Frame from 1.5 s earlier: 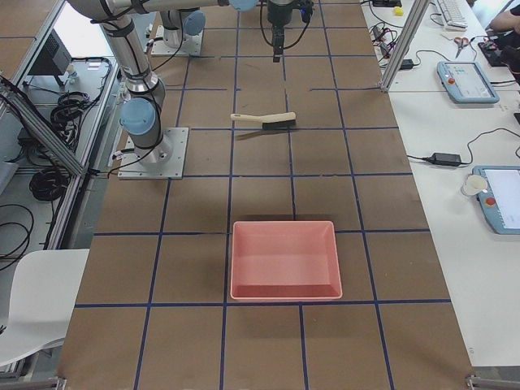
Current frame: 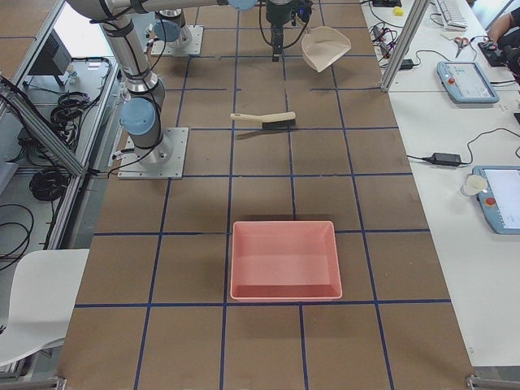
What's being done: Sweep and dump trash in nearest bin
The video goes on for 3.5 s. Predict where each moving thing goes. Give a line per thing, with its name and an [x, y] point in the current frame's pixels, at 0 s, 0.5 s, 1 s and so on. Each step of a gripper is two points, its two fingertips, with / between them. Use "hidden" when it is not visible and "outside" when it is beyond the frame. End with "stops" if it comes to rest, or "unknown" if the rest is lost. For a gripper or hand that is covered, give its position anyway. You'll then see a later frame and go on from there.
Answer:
beige dustpan: [325, 47] [327, 59] [328, 71] [326, 79] [324, 87] stops
robot's left gripper: [297, 24]/[293, 27] [297, 41]/[294, 43] [297, 59]/[296, 62] [296, 70]/[295, 73] [294, 72]/[293, 77] [295, 49]/[295, 60] [282, 11]/[283, 21] outside

